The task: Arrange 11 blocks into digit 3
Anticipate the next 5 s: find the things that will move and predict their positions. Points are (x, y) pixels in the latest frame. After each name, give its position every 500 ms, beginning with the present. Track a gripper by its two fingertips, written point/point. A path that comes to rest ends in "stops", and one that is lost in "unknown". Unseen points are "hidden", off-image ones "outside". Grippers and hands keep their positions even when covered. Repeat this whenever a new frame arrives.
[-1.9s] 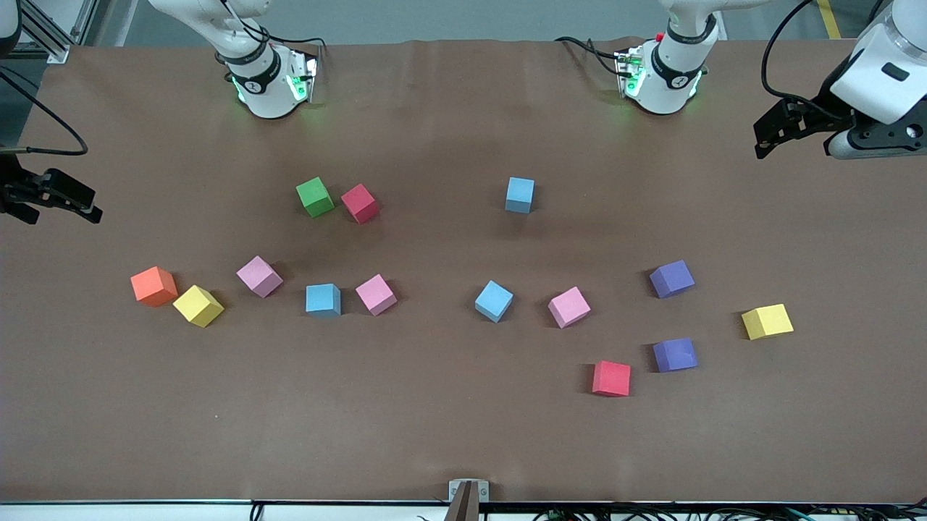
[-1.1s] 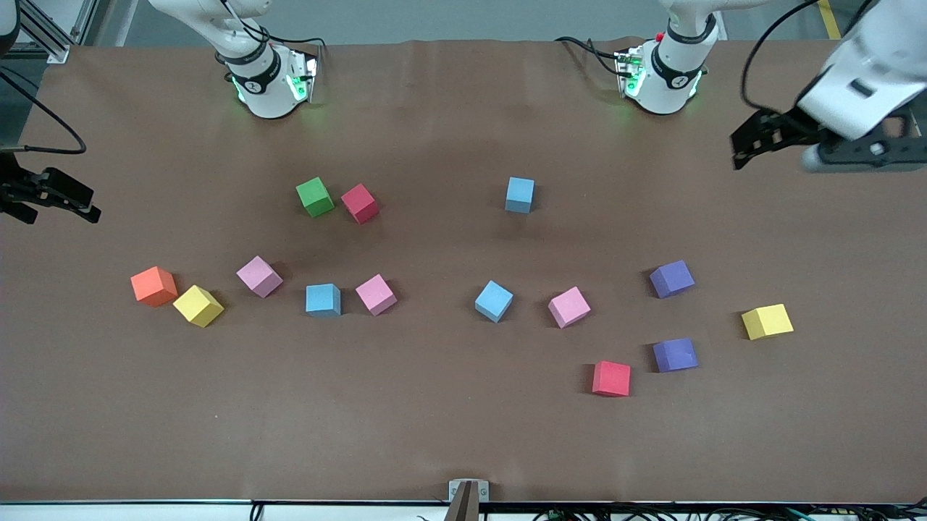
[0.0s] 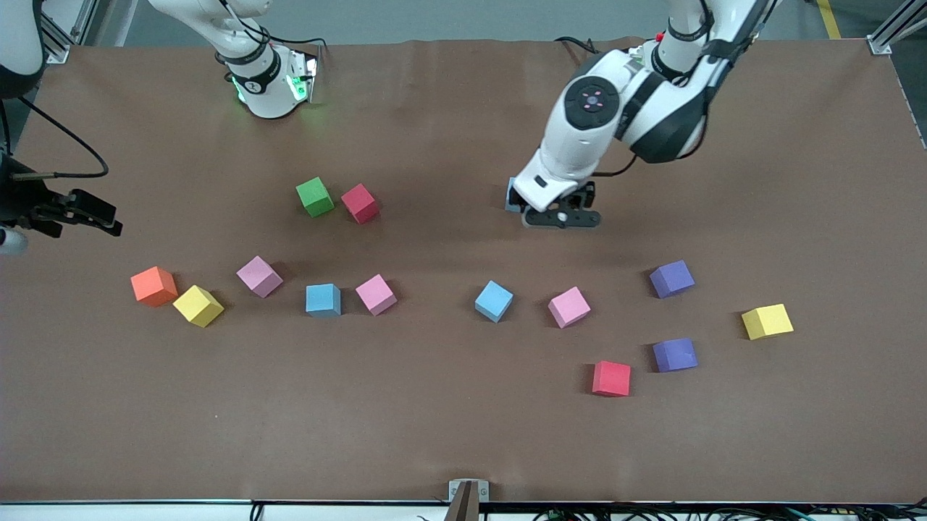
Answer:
light blue block: (520, 194) (520, 194) (520, 194) (520, 194) (504, 192) (469, 186) (458, 181) stops
pink block: (375, 294) (375, 294) (375, 294) (375, 294) (375, 294) (376, 294) (378, 294) (379, 294) (373, 297) (336, 304) (318, 295)
robot's left gripper: (523, 210)/(566, 211) (501, 183)/(537, 190) (503, 191)/(538, 196) (505, 193)/(536, 197) (497, 192)/(517, 193) (456, 185)/(476, 186) (448, 178)/(468, 179) (449, 177)/(468, 178) (448, 181)/(468, 181) (441, 181)/(472, 182) (445, 191)/(484, 188)
robot's right gripper: (63, 233)/(118, 231) (152, 254)/(202, 246) (281, 292)/(324, 276) (352, 294)/(388, 275) (357, 301)/(392, 283) (364, 298)/(398, 280) (365, 302)/(399, 284) (362, 301)/(394, 284) (364, 299)/(386, 290) (313, 300)/(340, 303) (312, 288)/(337, 296)

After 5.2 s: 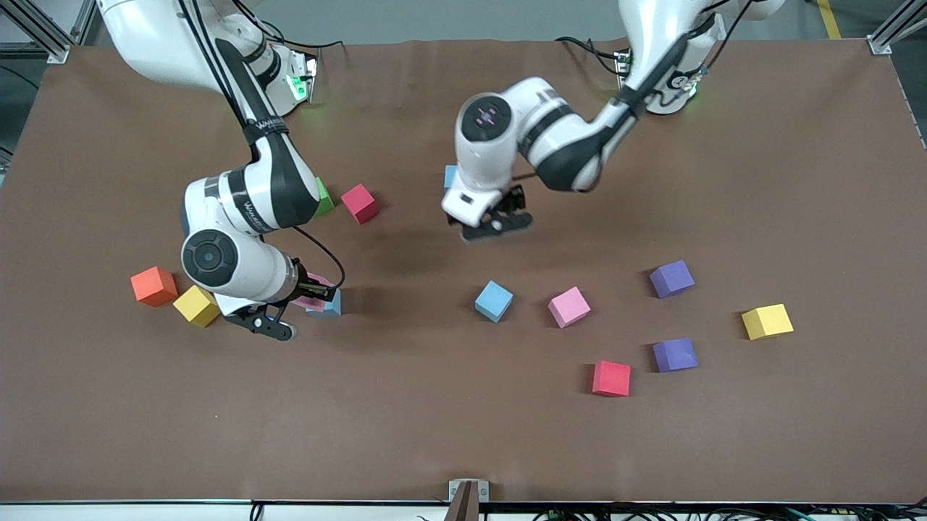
pink block: (310, 291) (305, 270) (297, 234) (351, 211) (379, 202) (392, 199) (409, 192) (415, 191) (419, 187) stops
light blue block: (494, 301) (494, 301) (494, 301) (494, 301) (492, 301) (491, 299) (496, 282) (503, 260) (509, 255) (512, 256) (510, 248)
robot's left gripper: (464, 224)/(504, 215) (493, 301)/(526, 278) (486, 319)/(512, 291) (483, 314)/(507, 287) (483, 309)/(498, 290) (483, 310)/(495, 289) (492, 292)/(497, 268) (502, 269)/(504, 245) (509, 264)/(511, 241) stops
robot's right gripper: (302, 284)/(326, 292) (294, 261)/(316, 275) (292, 226)/(310, 244) (349, 207)/(359, 228) (381, 194)/(386, 216) (395, 189)/(397, 211) (412, 183)/(413, 204) (420, 183)/(419, 203) (424, 178)/(424, 199) stops

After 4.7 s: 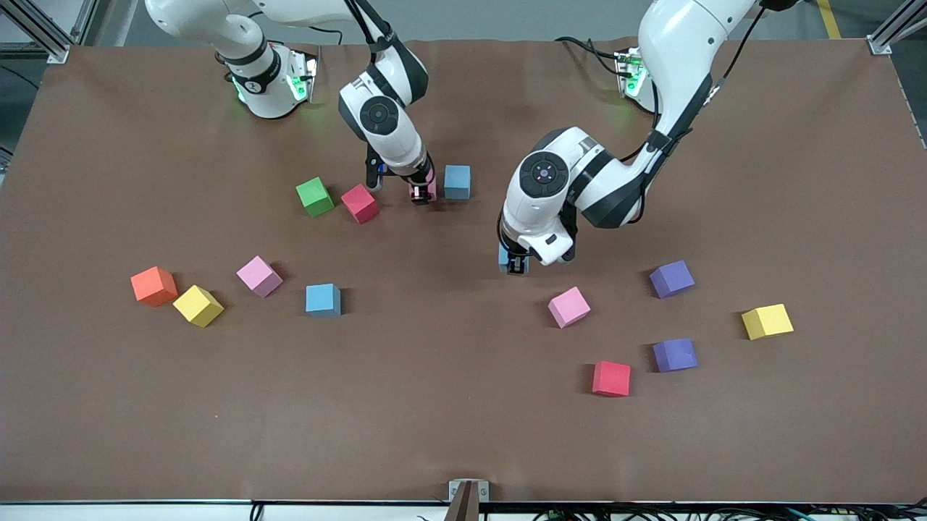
light blue block: (513, 256) (508, 241) (499, 226) (500, 207) (492, 192) (490, 188) (488, 185) stops
robot's left gripper: (511, 267)/(513, 243) (506, 251)/(507, 228) (496, 237)/(496, 215) (498, 217)/(498, 195) (490, 201)/(491, 180) (486, 196)/(486, 176) stops
robot's right gripper: (427, 177)/(427, 197) (429, 176)/(429, 196) (431, 174)/(431, 194) (432, 175)/(432, 195) (434, 176)/(434, 197) (434, 177)/(434, 197) (434, 177)/(434, 197) (435, 176)/(435, 198) (433, 167)/(433, 200) (438, 167)/(439, 201) (406, 168)/(407, 205)

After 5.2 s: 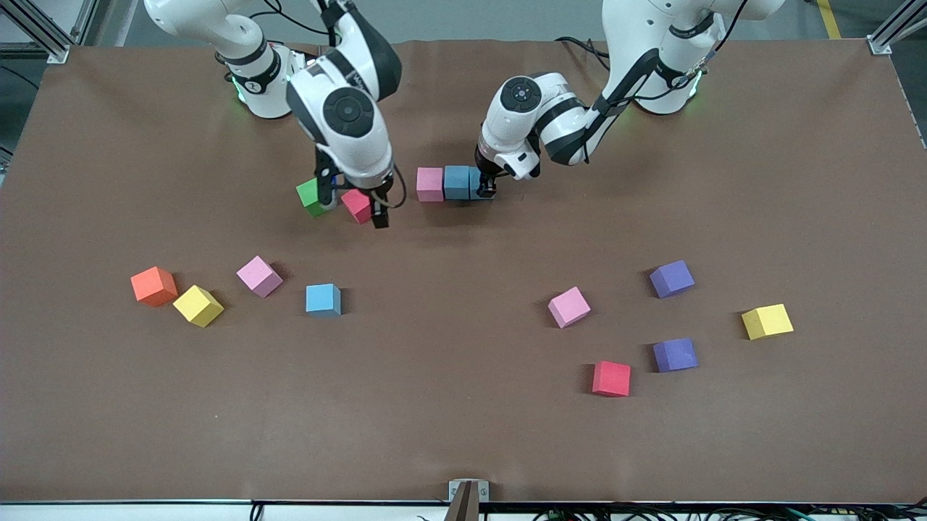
light blue block: (323, 300) (323, 300) (323, 300) (323, 300) (323, 300) (323, 300) (323, 300) (323, 300) (323, 300) (328, 298) (358, 284)
robot's left gripper: (480, 193)/(480, 173) (480, 193)/(480, 173) (476, 196)/(477, 164) (477, 189)/(478, 157) (497, 212)/(498, 177) (531, 269)/(536, 230) (568, 321)/(581, 282) (581, 332)/(605, 300) (569, 326)/(596, 298) (562, 321)/(589, 297) (562, 319)/(580, 303)
robot's right gripper: (378, 182)/(382, 221) (304, 235)/(330, 265) (288, 281)/(320, 301) (287, 290)/(326, 297) (285, 308)/(325, 306) (293, 306)/(332, 305) (298, 305)/(336, 303) (302, 305)/(340, 300) (303, 303)/(340, 299) (312, 304)/(336, 300) (345, 286)/(369, 283)

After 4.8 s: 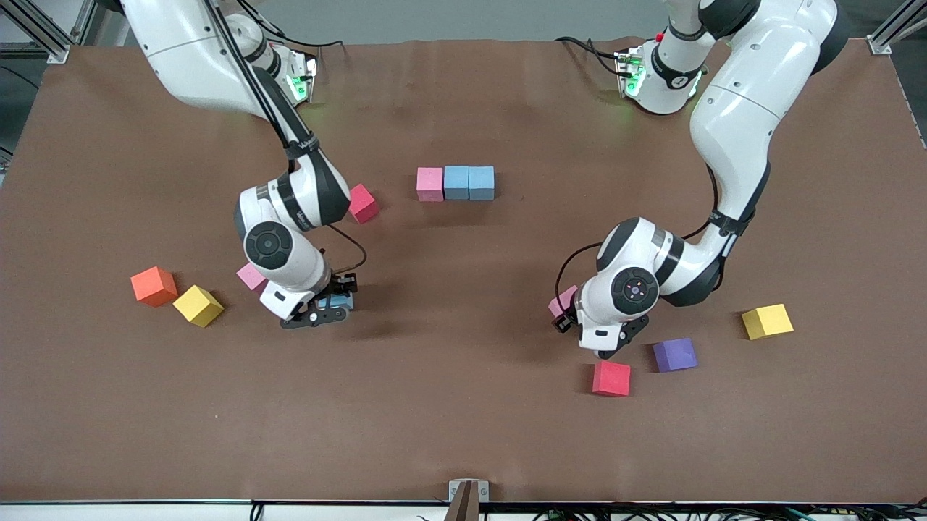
light blue block: (335, 297) (399, 263) (425, 237) (427, 224) (426, 217) (426, 214) stops
robot's right gripper: (323, 297)/(348, 293) (389, 259)/(412, 257) (419, 229)/(442, 227) (416, 226)/(439, 224) (415, 219)/(438, 217) stops

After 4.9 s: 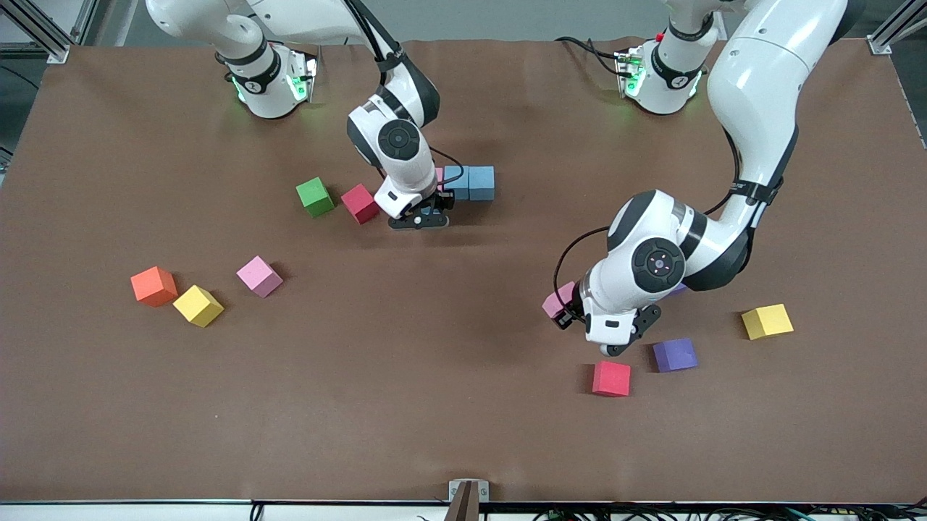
robot's right gripper: (418, 212)/(440, 211) (418, 212)/(440, 211) (418, 211)/(440, 210) (418, 210)/(441, 208) (419, 209)/(441, 207) (421, 206)/(443, 205) (421, 206)/(443, 205) (420, 207)/(443, 205) (411, 207)/(446, 205) (394, 212)/(434, 215) (315, 247)/(357, 246)

